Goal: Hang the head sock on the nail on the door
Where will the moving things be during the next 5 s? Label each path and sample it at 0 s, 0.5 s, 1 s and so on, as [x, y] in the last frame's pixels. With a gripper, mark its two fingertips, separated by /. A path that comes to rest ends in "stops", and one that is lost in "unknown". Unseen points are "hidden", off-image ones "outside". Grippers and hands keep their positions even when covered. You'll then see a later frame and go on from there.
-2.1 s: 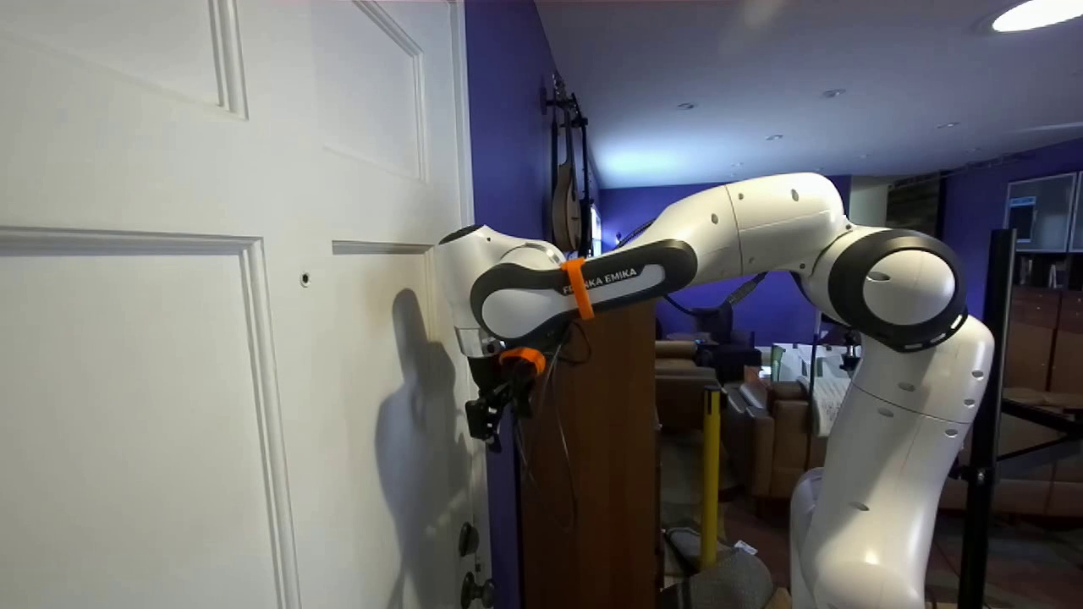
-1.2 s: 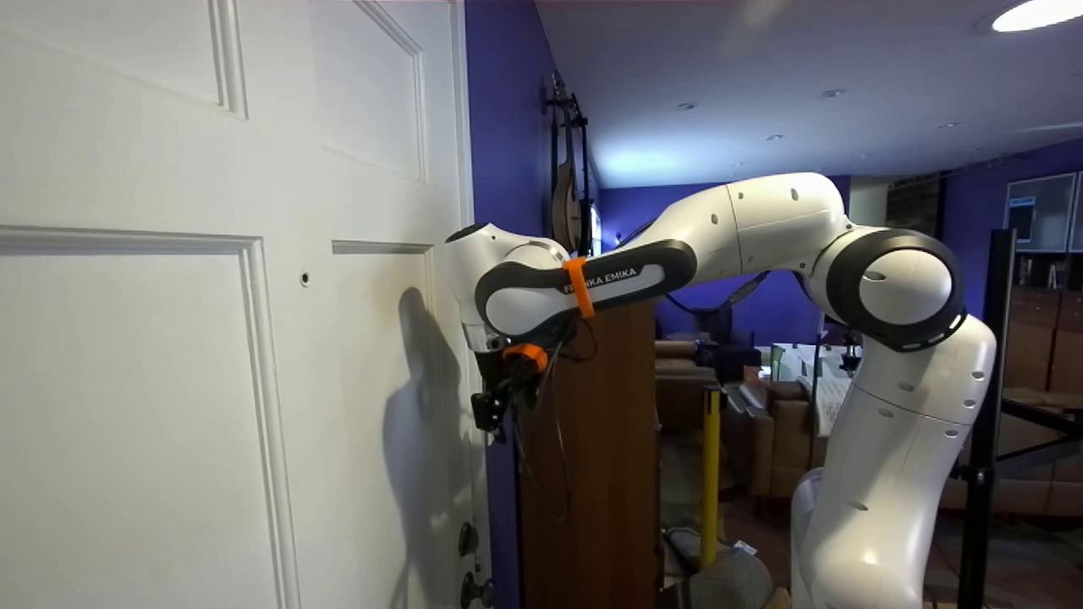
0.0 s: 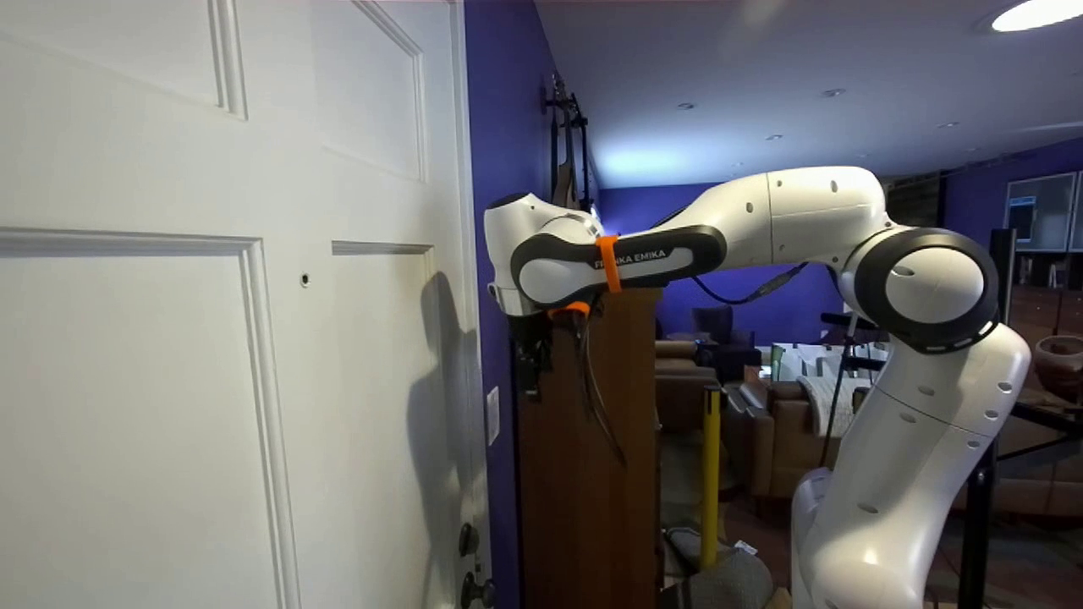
gripper: [548, 370]/[536, 399] [569, 332]/[558, 356] [567, 333]/[555, 357] [568, 314]/[558, 339] [594, 277]/[582, 300] [599, 273]/[585, 296] [621, 258]/[603, 279] [635, 259]/[615, 279] [630, 262]/[612, 280] [628, 266]/[615, 285] [625, 273]/[618, 287]

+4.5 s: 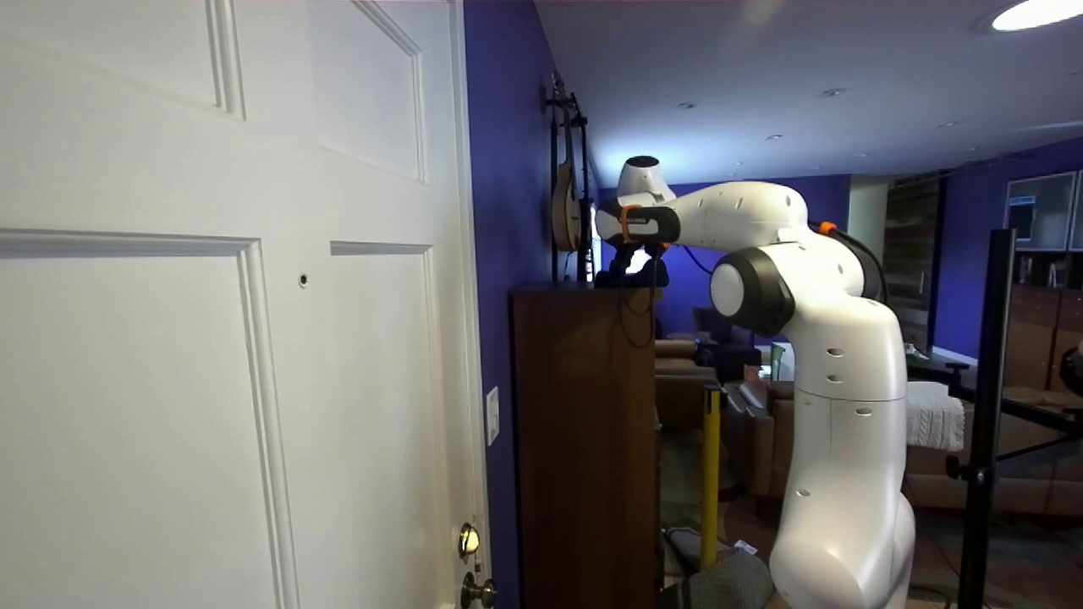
black beanie: [633, 274] [635, 275] [637, 275] [640, 276] [634, 280] [605, 303] [585, 337] [583, 345] [579, 352] [570, 381] [567, 414]
gripper: [627, 266]/[615, 286] [624, 274]/[618, 287] [619, 280]/[618, 282] [623, 277]/[622, 279] [612, 265]/[611, 266] [588, 271]/[588, 272] [580, 300]/[579, 301] [581, 302]/[580, 303] [575, 311]/[575, 311] [564, 333]/[563, 333] [560, 370]/[560, 370]

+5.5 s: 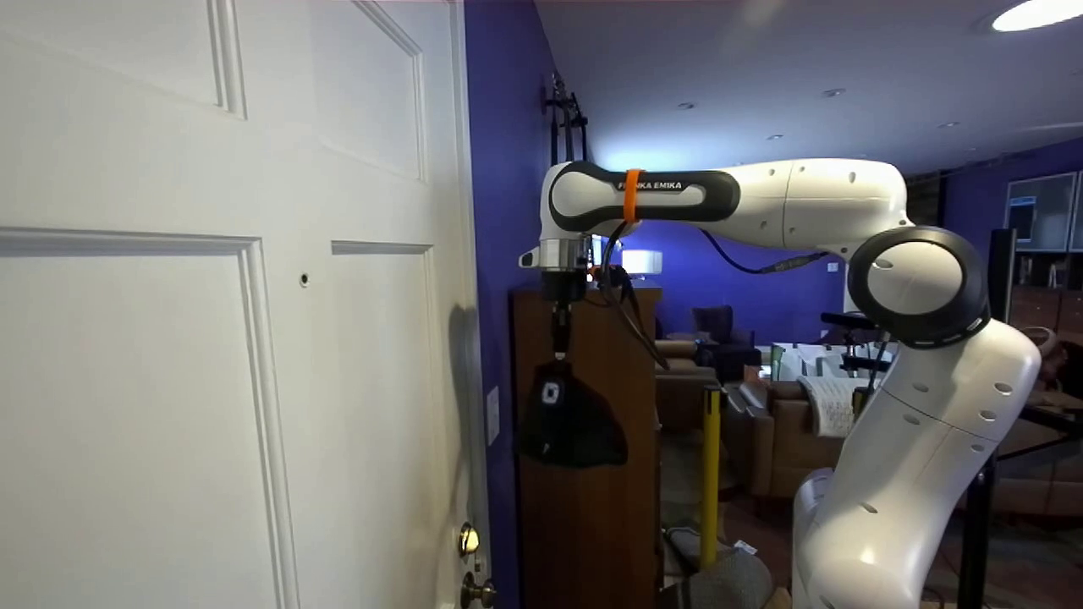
black beanie: [569, 421] [529, 485] [503, 530] [482, 571] [472, 580] [439, 602] hidden hidden hidden hidden hidden
gripper: [560, 372]/[560, 372] [518, 421]/[519, 421] [485, 474]/[486, 475] [468, 506]/[468, 507] [462, 516]/[462, 517] [418, 556]/[417, 558] [391, 588]/[390, 591] outside outside outside outside

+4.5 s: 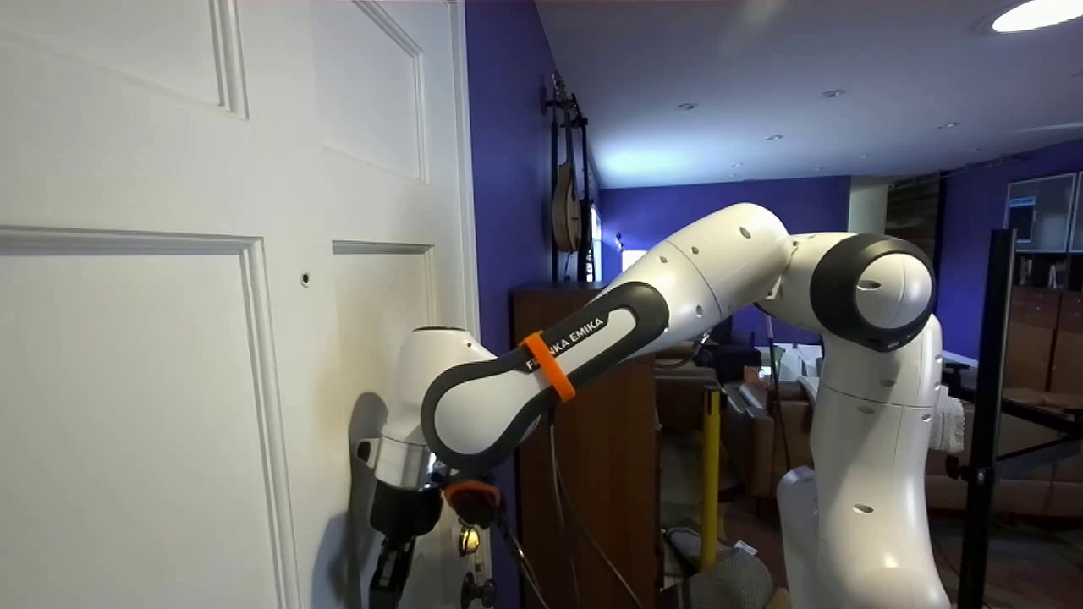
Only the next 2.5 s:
gripper: outside outside [388, 593]/outside [434, 516]/[422, 558] [461, 452]/[449, 486] [459, 418]/[446, 449]

